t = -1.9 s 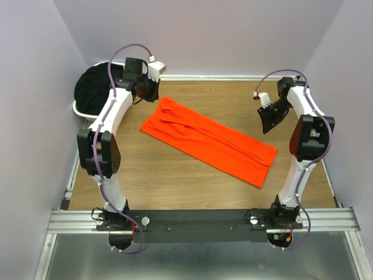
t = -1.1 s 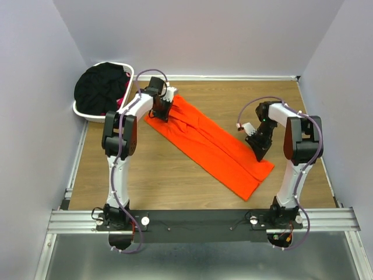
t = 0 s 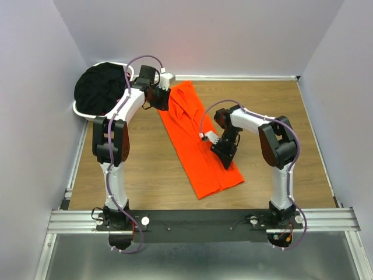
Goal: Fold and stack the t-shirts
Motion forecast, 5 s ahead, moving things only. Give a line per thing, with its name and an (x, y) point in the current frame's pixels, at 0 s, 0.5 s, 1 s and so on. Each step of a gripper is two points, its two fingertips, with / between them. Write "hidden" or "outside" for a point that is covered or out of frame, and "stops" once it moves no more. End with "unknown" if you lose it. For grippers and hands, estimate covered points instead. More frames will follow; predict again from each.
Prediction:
orange t-shirt: (198, 141) (195, 150) (194, 141) (194, 137) (194, 134) (195, 129) stops
robot's left gripper: (165, 108)/(168, 109) (175, 120)/(177, 121) (181, 106)/(183, 107) (176, 101)/(179, 103) (177, 123)/(179, 124) (177, 118)/(181, 120) (163, 100)/(172, 115) (181, 160)/(178, 176) (188, 176)/(183, 188) stops
robot's right gripper: (225, 168)/(227, 165) (210, 181)/(212, 176) (202, 128)/(206, 124) (200, 121)/(205, 119) (201, 121)/(205, 120) (199, 116)/(207, 113) (213, 109)/(221, 99) (222, 179)/(220, 165) (223, 190)/(219, 179) (222, 183)/(219, 173) (222, 182)/(219, 173)

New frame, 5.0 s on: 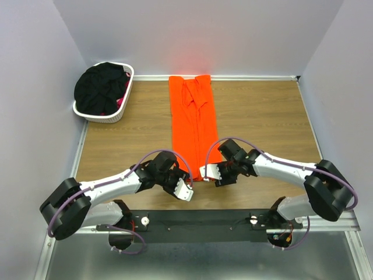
orange t-shirt: (195, 129) (195, 129) (195, 129) (195, 129) (195, 129) (195, 127) (194, 121) (194, 114) (193, 110) stops
robot's left gripper: (187, 177)/(182, 189) (189, 177)/(184, 188) (190, 175)/(185, 187) (180, 174)/(179, 177) (180, 177)/(180, 177) (181, 167)/(181, 167) (178, 129)/(178, 129) (175, 116)/(175, 116) (174, 115)/(174, 115) (174, 111)/(174, 111) (170, 100)/(170, 109)
robot's right gripper: (222, 182)/(219, 172) (219, 176)/(218, 173) (218, 174)/(218, 174) (218, 174)/(218, 173) (219, 174)/(219, 174) (221, 169)/(221, 169) (218, 136)/(218, 136) (213, 120)/(213, 120) (211, 118)/(211, 118) (212, 115)/(212, 115) (212, 117)/(213, 104)

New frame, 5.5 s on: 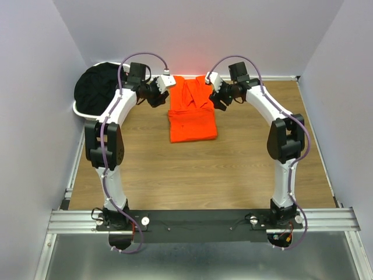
orange t-shirt: (193, 109) (193, 109) (193, 112) (194, 123) stops
robot's left gripper: (162, 95)/(165, 103) (165, 124)/(172, 128) (173, 138)/(173, 138) (174, 156)/(174, 156) (171, 127)/(174, 130) (171, 124)/(175, 127) (174, 124)/(178, 126) (181, 124)/(185, 127) (187, 128)/(187, 128) (190, 123)/(190, 123) (177, 115)/(182, 121)
robot's right gripper: (214, 108)/(219, 97) (210, 128)/(217, 124) (211, 136)/(214, 135) (221, 149)/(225, 148) (219, 126)/(223, 124) (212, 124)/(217, 122) (211, 124)/(215, 122) (211, 123)/(214, 122) (213, 125)/(213, 125) (213, 126)/(213, 126) (211, 124)/(215, 122)

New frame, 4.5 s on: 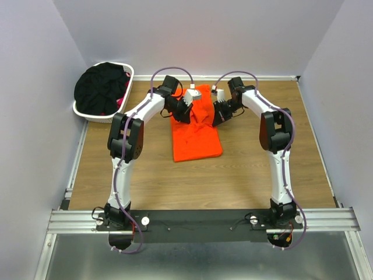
orange t-shirt: (194, 123) (194, 123) (194, 123) (194, 123) (194, 123) (194, 123) (193, 121) (193, 122) (194, 134) (193, 135) (193, 145)
robot's left gripper: (190, 123)/(190, 123) (176, 114)/(181, 121) (169, 139)/(171, 154) (182, 150)/(181, 161) (182, 153)/(180, 165) (180, 158)/(179, 163) (180, 160)/(180, 160) (179, 144)/(179, 144) (180, 157)/(180, 157) (172, 127)/(172, 127) (172, 143)/(172, 143)
robot's right gripper: (213, 126)/(213, 126) (212, 124)/(216, 121) (228, 140)/(229, 133) (221, 160)/(220, 154) (221, 158)/(220, 151) (221, 157)/(219, 149) (219, 154)/(219, 154) (219, 140)/(219, 140) (224, 146)/(224, 146) (213, 130)/(213, 130) (214, 142)/(214, 142)

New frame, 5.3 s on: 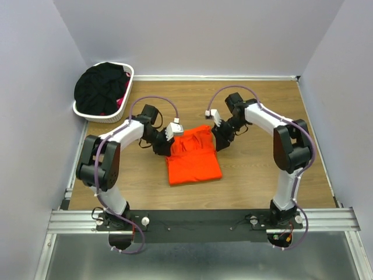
orange t-shirt: (193, 156) (193, 156) (193, 158) (193, 163) (194, 164) (194, 164) (194, 164) (194, 161) (194, 158) (192, 155) (192, 152)
robot's left gripper: (170, 153)/(171, 155) (191, 137)/(191, 145) (193, 150)/(193, 155) (195, 163)/(195, 166) (195, 158)/(194, 164) (195, 160)/(194, 163) (194, 161)/(194, 161) (197, 148)/(197, 148) (197, 138)/(197, 138) (194, 134)/(194, 134) (191, 126)/(192, 133)
robot's right gripper: (217, 150)/(218, 145) (204, 121)/(206, 119) (203, 139)/(205, 139) (208, 143)/(210, 142) (199, 127)/(201, 126) (195, 141)/(196, 141) (196, 145)/(197, 145) (196, 145)/(197, 145) (196, 146)/(197, 146) (196, 146)/(197, 146) (199, 135)/(203, 132)

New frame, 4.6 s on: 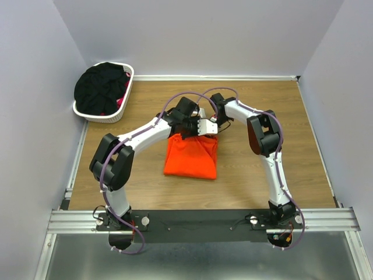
orange t-shirt: (191, 155) (193, 150) (193, 150) (193, 150) (193, 150) (193, 150) (193, 149) (193, 147) (191, 144) (188, 141) (186, 140)
robot's left gripper: (194, 133)/(194, 133) (187, 116)/(188, 125) (174, 120)/(177, 125) (174, 125)/(177, 129) (174, 129)/(177, 133) (175, 130)/(177, 132) (177, 131)/(177, 131) (173, 128)/(173, 128) (168, 124)/(168, 124) (167, 120)/(167, 120) (169, 110)/(178, 117)
robot's right gripper: (196, 146)/(197, 146) (203, 125)/(208, 121) (216, 118)/(220, 116) (214, 133)/(218, 131) (214, 138)/(217, 138) (214, 138)/(217, 138) (214, 135)/(215, 135) (216, 129)/(216, 129) (217, 124)/(217, 124) (215, 117)/(215, 117) (200, 122)/(208, 123)

